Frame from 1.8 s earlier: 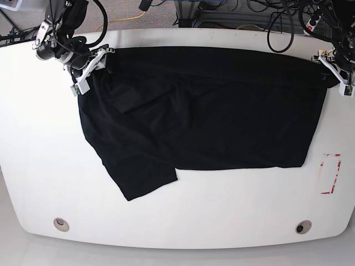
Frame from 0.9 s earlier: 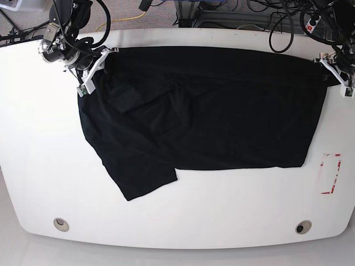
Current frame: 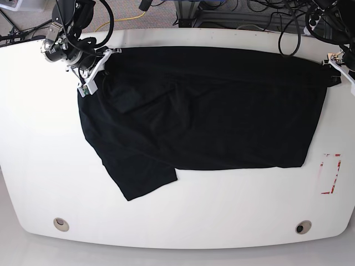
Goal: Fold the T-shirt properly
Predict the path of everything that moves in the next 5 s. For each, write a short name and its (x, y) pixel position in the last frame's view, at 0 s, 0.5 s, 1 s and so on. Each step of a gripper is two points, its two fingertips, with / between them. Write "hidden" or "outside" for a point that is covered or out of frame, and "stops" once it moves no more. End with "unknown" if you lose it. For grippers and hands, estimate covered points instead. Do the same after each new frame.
black T-shirt: (197, 113) (197, 113) (197, 113) (198, 113) (199, 126) (201, 144) (204, 164) (217, 209) (227, 235) (213, 225) (208, 185)
robot's left gripper: (350, 83)/(334, 82) (340, 86)/(325, 85) (341, 82)/(326, 82) (331, 88)/(330, 88) (340, 103)/(340, 103) (335, 138)/(334, 138) (350, 184)/(349, 184) outside outside outside outside
robot's right gripper: (110, 72)/(109, 72) (110, 72)/(109, 72) (110, 72)/(110, 73) (111, 72)/(110, 73) (100, 81)/(99, 81) (75, 137)/(74, 138) (65, 193)/(64, 193) (67, 261)/(66, 261) outside (60, 256)/(59, 256) (64, 193)/(63, 193)

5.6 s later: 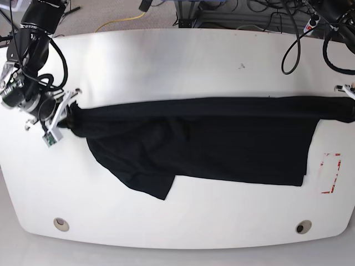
black T-shirt: (202, 140) (204, 115) (202, 107) stops
robot's left gripper: (354, 118)/(354, 118) outside (351, 104)/(350, 104) (330, 115)/(330, 115) (329, 113)/(325, 111) (335, 117)/(322, 113) (329, 112)/(316, 108) (318, 98)/(305, 94) (318, 94)/(305, 90) (318, 93)/(305, 89) (320, 86)/(308, 83)
robot's right gripper: (74, 124)/(74, 125) (89, 68)/(88, 68) (88, 61)/(88, 62) (87, 60)/(87, 61) (86, 63)/(86, 64) (76, 70)/(59, 77) (103, 72)/(87, 79) (108, 76)/(90, 83) (111, 71)/(99, 76) (113, 73)/(110, 74) (96, 82)/(96, 82)

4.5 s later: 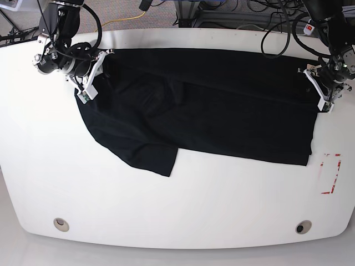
black T-shirt: (200, 105) (201, 105) (205, 107) (208, 109) (211, 110) (212, 108) (214, 105) (212, 108) stops
robot's left gripper: (318, 93)/(305, 89) (320, 86)/(308, 83) (322, 82)/(310, 78) (322, 80)/(310, 76) (322, 80)/(310, 76) (328, 82)/(315, 77) (329, 76)/(315, 71) (324, 69)/(311, 65) (323, 73)/(310, 69) (323, 73)/(310, 69) (332, 78)/(319, 74)
robot's right gripper: (113, 73)/(110, 74) (96, 82)/(96, 82) (97, 105)/(97, 105) (95, 118)/(93, 118) (87, 101)/(66, 106) (99, 80)/(76, 87) (97, 70)/(74, 75) (94, 75)/(87, 77) (75, 79)/(67, 82) (71, 81)/(59, 87) (98, 77)/(86, 80)

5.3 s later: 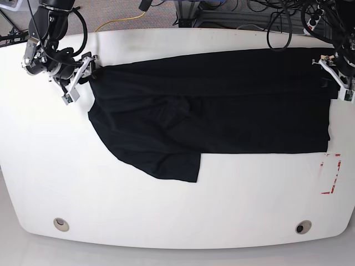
black T-shirt: (214, 107) (214, 107) (214, 107) (213, 107) (208, 106) (202, 101) (202, 93) stops
robot's left gripper: (337, 87)/(323, 83) (349, 75)/(333, 73) outside/(341, 68) (344, 65)/(329, 66) (325, 68)/(322, 68) (326, 64)/(323, 64) (332, 62)/(324, 61) (349, 80)/(335, 76) (337, 84)/(322, 79) (336, 93)/(321, 89) (337, 94)/(321, 91)
robot's right gripper: (98, 76)/(86, 79) (90, 77)/(71, 82) (101, 73)/(82, 77) (103, 74)/(93, 76) (98, 73)/(97, 73) (87, 55)/(85, 55) (93, 48)/(74, 55) (80, 63)/(58, 71) (85, 90)/(63, 96) (91, 125)/(71, 128) (110, 115)/(88, 124)

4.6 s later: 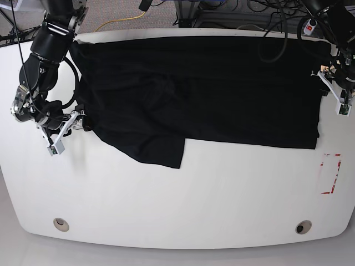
robot's left gripper: (339, 96)/(324, 92) (336, 94)/(321, 90) (334, 91)/(319, 87) (334, 90)/(319, 87) (334, 91)/(319, 87) (334, 90)/(319, 87) (334, 90)/(319, 87) (334, 88)/(319, 84) (334, 88)/(319, 84) (334, 88)/(319, 84) (335, 97)/(320, 93)
robot's right gripper: (90, 127)/(70, 129) (120, 109)/(99, 118) (152, 99)/(132, 110) (157, 102)/(138, 111) (166, 99)/(152, 106) (159, 103)/(157, 104) (156, 117)/(156, 117) (156, 130)/(155, 130) (156, 138)/(156, 138) (155, 139)/(140, 147) (106, 149)/(85, 154)

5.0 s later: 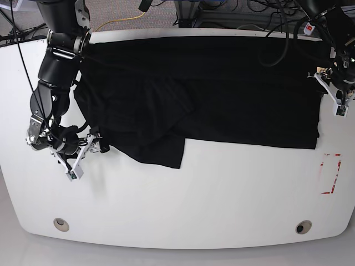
black T-shirt: (199, 93) (199, 93) (199, 93) (199, 93) (199, 93) (199, 93) (200, 97) (201, 105) (200, 94) (197, 83) (192, 71)
robot's left gripper: (335, 97)/(320, 93) (332, 98)/(316, 94) (342, 114)/(326, 112) (341, 139)/(320, 138) (331, 143)/(313, 145) (322, 143)/(306, 146) (315, 145)/(314, 145) (326, 148)/(325, 148) (324, 131)/(323, 131) (331, 104)/(330, 104) (327, 82)/(327, 82)
robot's right gripper: (106, 149)/(85, 154) (108, 140)/(89, 142) (121, 141)/(110, 142) (116, 140)/(115, 140) (116, 140)/(116, 140) (116, 140)/(116, 140) (113, 148)/(113, 148) (106, 159)/(105, 159) (91, 150)/(90, 151) (82, 118)/(82, 118) (83, 84)/(83, 84)

